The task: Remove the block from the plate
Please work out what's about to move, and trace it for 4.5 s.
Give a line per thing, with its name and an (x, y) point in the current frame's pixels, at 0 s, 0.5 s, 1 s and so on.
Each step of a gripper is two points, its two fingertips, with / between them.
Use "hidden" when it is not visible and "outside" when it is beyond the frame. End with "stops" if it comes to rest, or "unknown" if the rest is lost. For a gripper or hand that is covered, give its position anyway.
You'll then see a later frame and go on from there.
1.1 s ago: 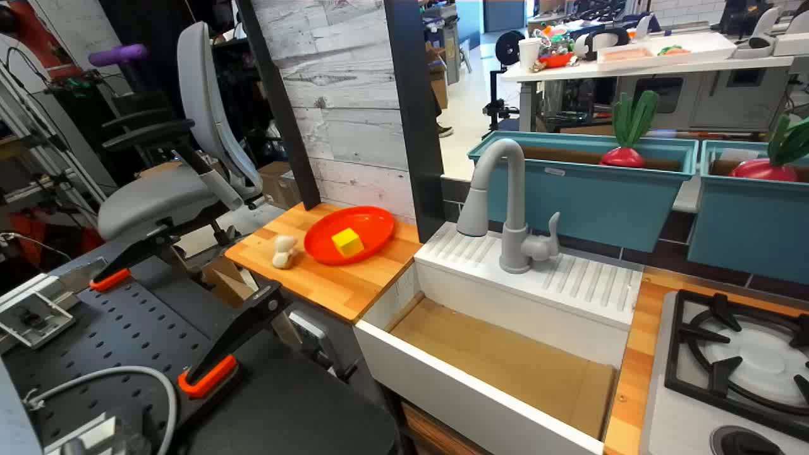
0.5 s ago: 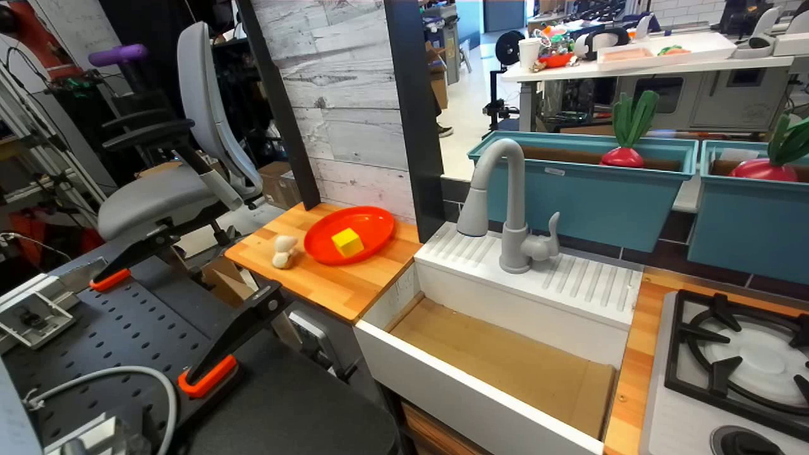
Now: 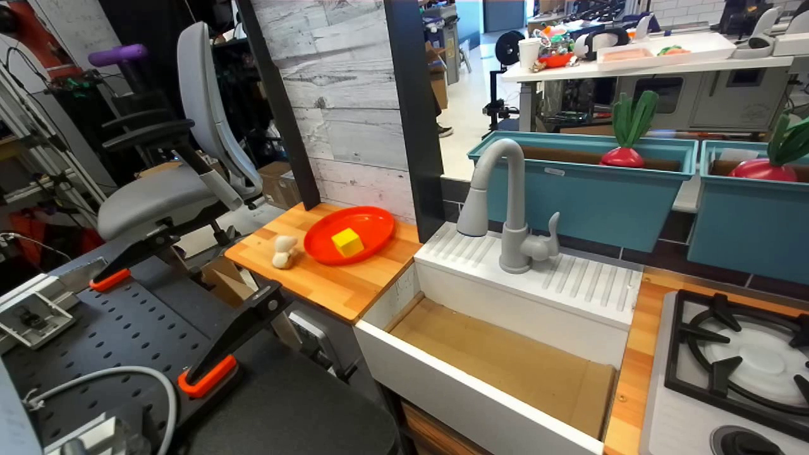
yellow block: (348, 243) (348, 243) (348, 243) (348, 243) (348, 243) (348, 240) (330, 228) (316, 225) (304, 225) (292, 225)
gripper: outside (251, 111)/(229, 109) (314, 205)/(291, 192) (342, 236)/(321, 223) (357, 249)/(339, 238) (358, 245)/(348, 240) (343, 236)/(334, 231) (310, 213)/(301, 211) (293, 219)/(283, 216) (300, 227)/(290, 225)

